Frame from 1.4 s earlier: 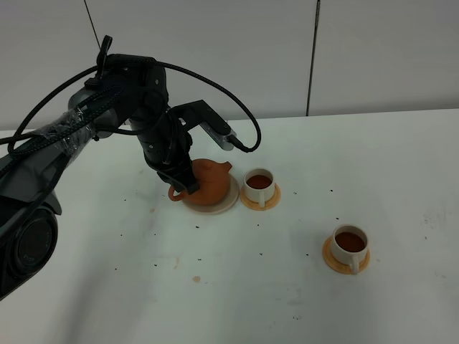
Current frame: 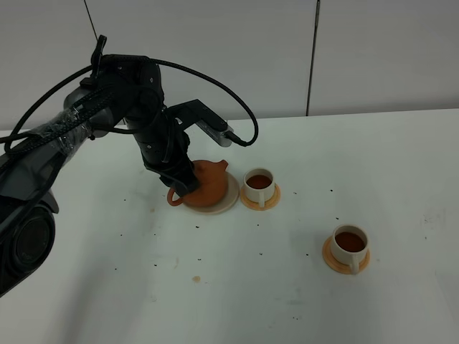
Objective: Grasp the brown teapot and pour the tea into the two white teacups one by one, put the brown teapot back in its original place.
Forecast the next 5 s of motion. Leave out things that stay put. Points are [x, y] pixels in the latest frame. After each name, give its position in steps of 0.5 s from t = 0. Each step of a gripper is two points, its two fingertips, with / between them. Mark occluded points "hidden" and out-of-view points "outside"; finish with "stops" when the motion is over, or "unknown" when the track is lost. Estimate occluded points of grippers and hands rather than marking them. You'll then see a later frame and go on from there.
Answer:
black robot gripper: [179, 194]/[193, 189] [174, 164]/[187, 160] [145, 137]/[156, 133] [93, 118]/[100, 114] outside outside outside outside outside outside outside

